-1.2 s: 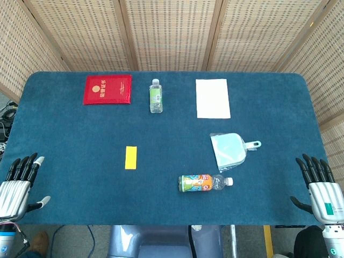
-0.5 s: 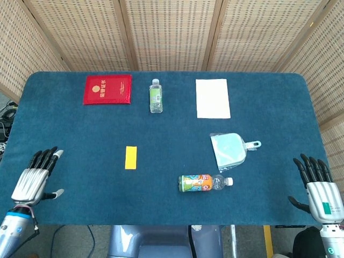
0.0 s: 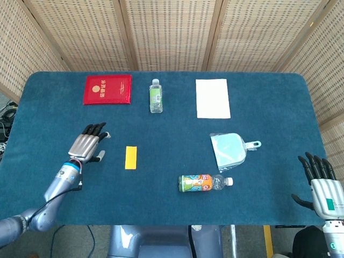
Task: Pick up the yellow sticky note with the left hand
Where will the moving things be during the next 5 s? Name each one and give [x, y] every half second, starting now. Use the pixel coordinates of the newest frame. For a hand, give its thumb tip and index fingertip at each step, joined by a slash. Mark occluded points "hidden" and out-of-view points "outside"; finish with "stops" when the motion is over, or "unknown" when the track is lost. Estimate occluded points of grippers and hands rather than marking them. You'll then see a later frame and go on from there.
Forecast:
yellow sticky note: [131, 157] [131, 157] [131, 157] [131, 157] [131, 157] [131, 157] [131, 157] [131, 158] [131, 158] [130, 162] [131, 169]
left robot hand: [104, 152]/[110, 136] [125, 151]/[130, 140] [131, 154]/[136, 144] [130, 155]/[135, 144] [128, 153]/[132, 144] [130, 150]/[133, 143] [131, 151]/[134, 145] [132, 152]/[134, 146] [133, 151]/[133, 149] [130, 159]/[130, 156] [126, 170]/[127, 167]

